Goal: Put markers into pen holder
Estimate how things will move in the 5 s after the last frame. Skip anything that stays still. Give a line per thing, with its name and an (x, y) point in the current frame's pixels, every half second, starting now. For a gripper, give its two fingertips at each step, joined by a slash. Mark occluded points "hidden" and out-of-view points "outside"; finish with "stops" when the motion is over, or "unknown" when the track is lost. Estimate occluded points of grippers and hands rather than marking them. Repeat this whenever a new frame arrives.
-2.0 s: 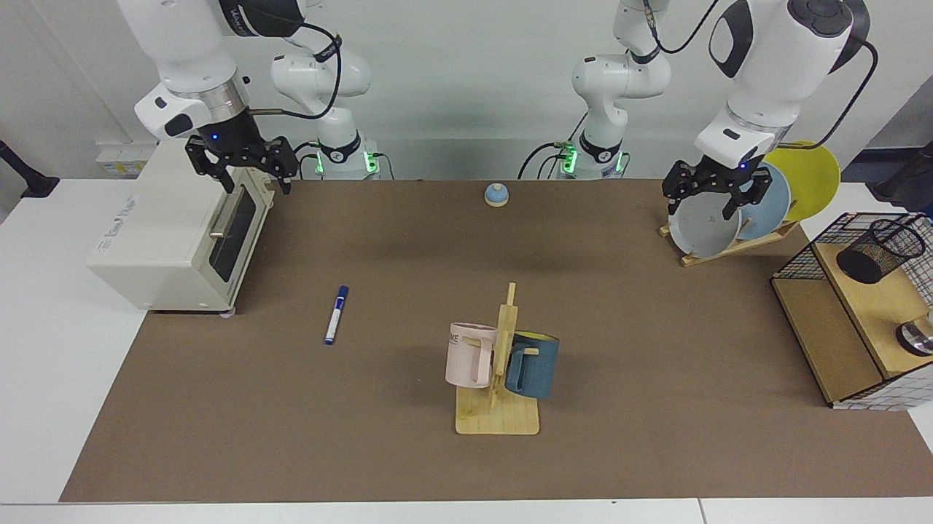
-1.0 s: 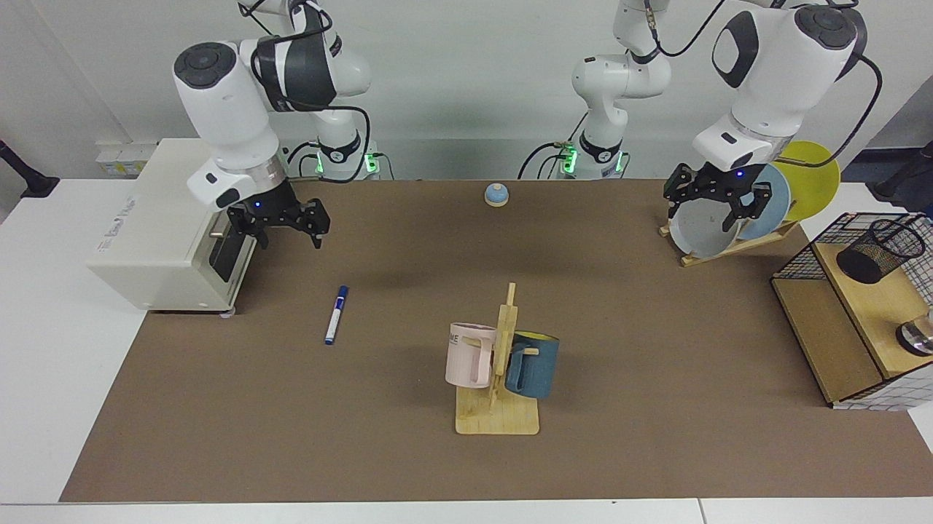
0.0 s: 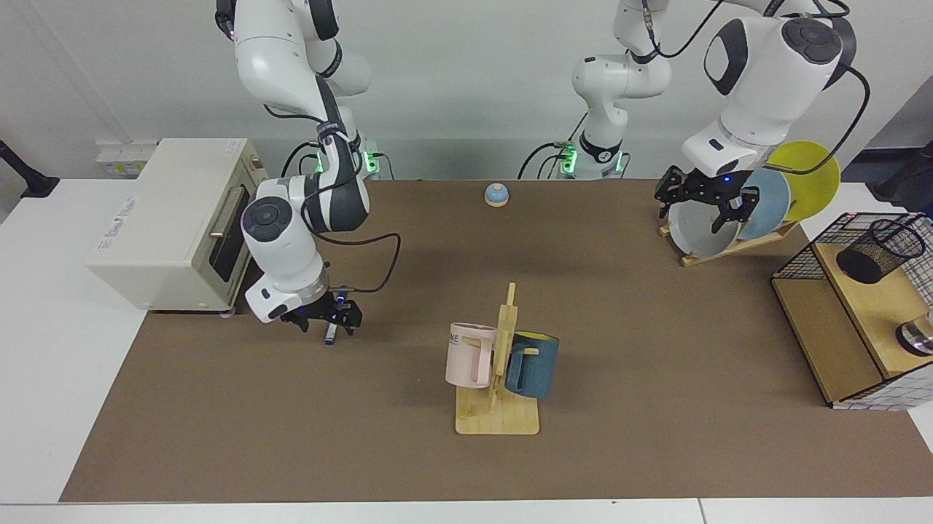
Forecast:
blue and white marker: (337, 314) (337, 314) (337, 314) (345, 308) (373, 268) (422, 240) (468, 213) (499, 194) (500, 194) (501, 194) (507, 197)
robot's left gripper: (663, 216)/(712, 230) (662, 216)/(711, 229) (661, 216)/(710, 230) (661, 216)/(711, 230) (634, 206)/(680, 231) (591, 192)/(626, 227) (538, 177)/(566, 213) (505, 172)/(528, 206) (501, 178)/(518, 203) (507, 191)/(512, 198) (510, 193)/(514, 199)
robot's right gripper: (308, 329)/(350, 332) (311, 333)/(349, 336) (328, 334)/(336, 335) (335, 328)/(342, 329) (359, 287)/(366, 289) (406, 255)/(412, 259) (449, 227)/(454, 232) (481, 210)/(486, 214) (482, 210)/(487, 214) (486, 211)/(491, 215) (477, 205)/(494, 219)

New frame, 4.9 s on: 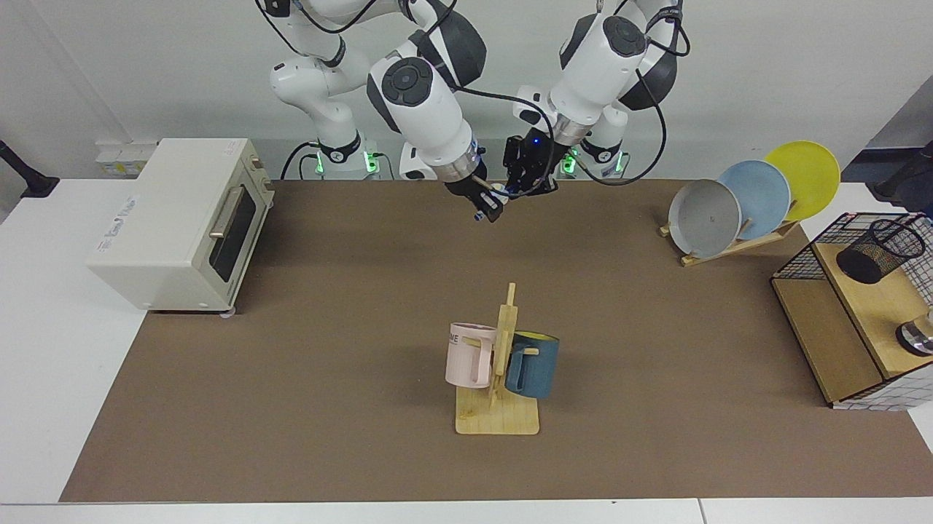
blue and white marker: (501, 194) (525, 208) (559, 221) (657, 230) (750, 236) (833, 231) (882, 220) (899, 223) (907, 230) (902, 243) (900, 249)
robot's left gripper: (507, 191)/(512, 198) (530, 200)/(535, 207) (561, 212)/(567, 218) (657, 225)/(664, 229) (766, 222)/(773, 227) (855, 216)/(861, 223) (923, 200)/(926, 208) outside outside outside outside
robot's right gripper: (482, 207)/(494, 218) (417, 197)/(455, 211) (309, 203)/(358, 200) (274, 212)/(326, 208) (259, 209)/(312, 207) (253, 208)/(306, 206) stops

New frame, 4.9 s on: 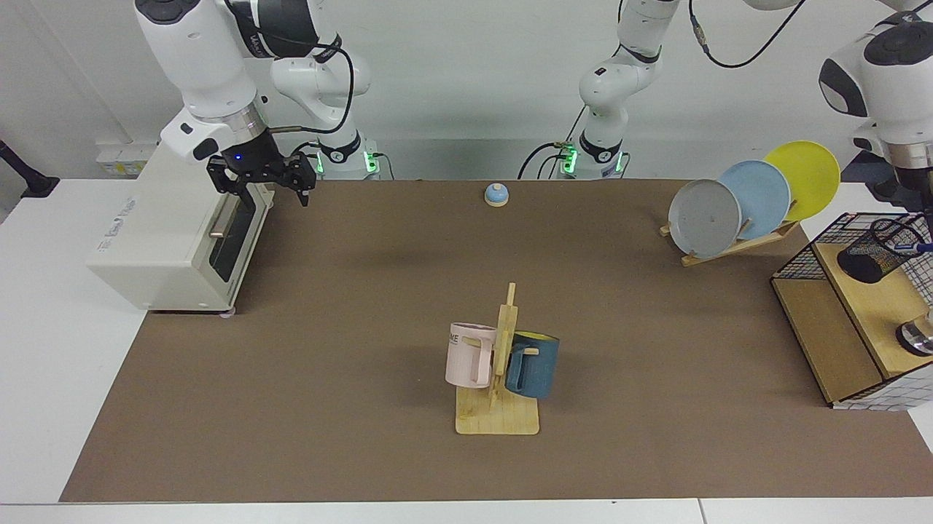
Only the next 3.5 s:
robot's left gripper: outside (818, 220)/(863, 251) (714, 230)/(771, 245) (683, 236)/(736, 236) (671, 229)/(723, 228) (667, 222)/(719, 221) (664, 208)/(715, 207) (661, 209)/(712, 208)

